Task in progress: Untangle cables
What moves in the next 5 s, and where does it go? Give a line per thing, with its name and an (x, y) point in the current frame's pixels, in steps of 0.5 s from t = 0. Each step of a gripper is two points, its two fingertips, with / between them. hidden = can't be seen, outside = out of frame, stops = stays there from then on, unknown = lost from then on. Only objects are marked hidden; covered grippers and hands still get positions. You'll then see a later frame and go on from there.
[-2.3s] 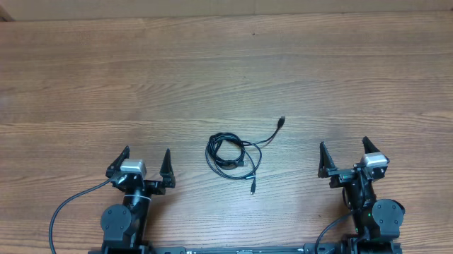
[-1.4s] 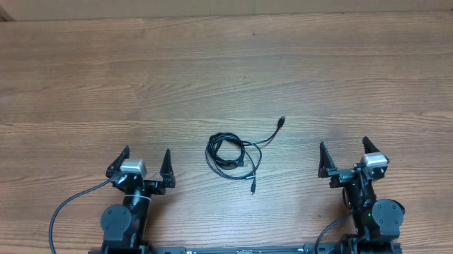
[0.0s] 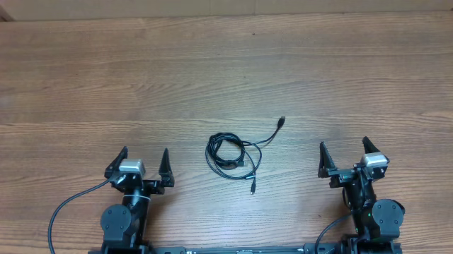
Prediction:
robot's left gripper: (129, 148)/(166, 150) (129, 148)/(166, 149) (129, 148)/(166, 149) (129, 148)/(166, 149) (129, 148)/(166, 149) (121, 135)/(166, 145) (104, 113)/(157, 126) (119, 122)/(165, 135) (156, 144)/(191, 136) (139, 163)/(168, 131) (192, 163)/(229, 169)

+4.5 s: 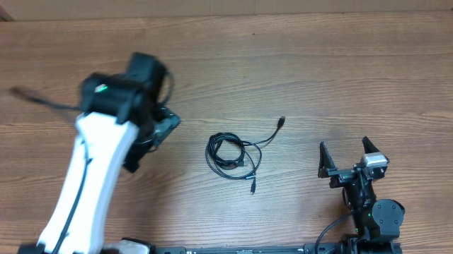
robot's left gripper: (139, 163)/(168, 131) (192, 163)/(229, 169) (194, 109)/(225, 122) (157, 82)/(196, 88) (130, 117)/(174, 116) (168, 134)/(203, 137) (201, 134)/(230, 143) (209, 124)/(238, 138) (212, 122)/(232, 143) (222, 119)/(233, 143) (225, 126)/(234, 150)

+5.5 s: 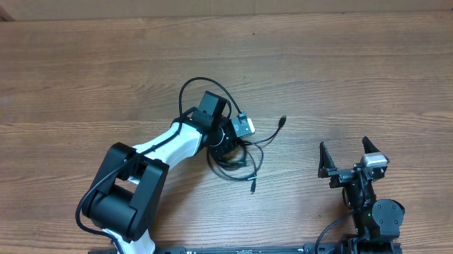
black tangled cable bundle: (237, 155) (245, 144) (236, 142) (236, 142) (236, 142) (222, 140) (209, 139) (196, 137) stops
robot's left gripper: (232, 136)/(236, 145) (231, 140)/(232, 141) (200, 140)/(230, 139) (201, 129)/(228, 141) (210, 120)/(241, 119) (220, 118)/(240, 116) (208, 111)/(208, 111) (161, 114)/(191, 99) (176, 160)/(202, 137) (185, 176)/(194, 146) (187, 166)/(188, 163)

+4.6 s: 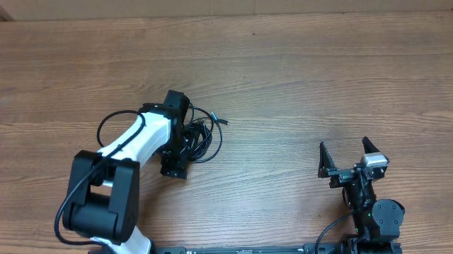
black tangled cable bundle: (196, 137) (195, 141) (198, 126) (194, 117) (197, 107) (215, 109) (225, 111) (242, 113) (273, 121) (292, 136) (251, 119)
robot's left gripper: (185, 178)/(194, 149) (187, 164)/(188, 164) (181, 142)/(181, 142) (162, 125)/(163, 125) (167, 114)/(168, 113) (185, 109)/(186, 109) (195, 122)/(196, 122) (217, 118)/(218, 117) (250, 126)/(251, 126) (267, 141)/(268, 141) (208, 114)/(208, 113)
robot's right gripper: (324, 143)/(363, 138) (324, 143)/(363, 138) (324, 143)/(363, 138) (324, 143)/(363, 138) (324, 143)/(363, 138) (324, 143)/(363, 138) (322, 144)/(360, 138) (301, 160)/(312, 153) (300, 157)/(305, 159) (301, 153)/(307, 161) (304, 151)/(316, 161)

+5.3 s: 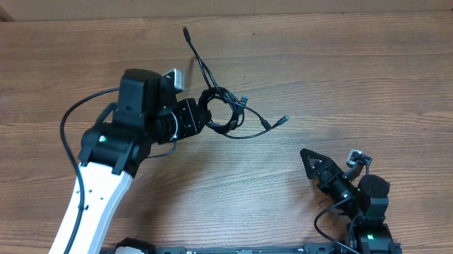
black tangled cable bundle: (226, 108) (228, 124) (228, 144) (228, 147) stops
robot's left gripper: (208, 116)/(209, 115) (206, 139)/(209, 136) (198, 150)/(212, 136) (204, 159)/(217, 147) (207, 175)/(228, 152) (203, 169)/(232, 153) (210, 123)/(241, 119) (220, 118)/(248, 129) (221, 125)/(243, 140) (224, 123)/(246, 138) (234, 131)/(235, 131)
robot's right gripper: (303, 152)/(316, 163) (300, 148)/(309, 152) (296, 153)/(306, 162) (295, 157)/(308, 168) (301, 164)/(316, 181) (301, 169)/(316, 188) (306, 162)/(322, 181) (308, 161)/(324, 180) (309, 161)/(326, 180) stops

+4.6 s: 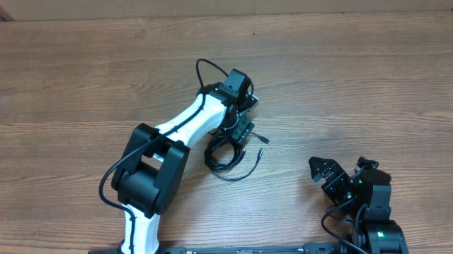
black tangled cable bundle: (228, 147) (229, 150) (230, 154) (231, 162) stops
robot's left gripper: (226, 123)/(245, 136) (234, 132)/(234, 132) (229, 138)/(229, 138) (202, 150)/(229, 135) (199, 148)/(228, 135) (200, 147)/(227, 135) (198, 128)/(230, 120) (192, 113)/(229, 102) (172, 147)/(205, 131) (216, 171)/(238, 154) (234, 199)/(245, 177)
robot's right gripper: (312, 160)/(329, 180) (311, 162)/(328, 182) (303, 165)/(319, 183) (302, 165)/(317, 184) (298, 177)/(314, 197) (294, 176)/(308, 195) (296, 175)/(310, 195) (297, 178)/(311, 201) (300, 172)/(314, 194) (304, 165)/(318, 185) (307, 164)/(321, 185)

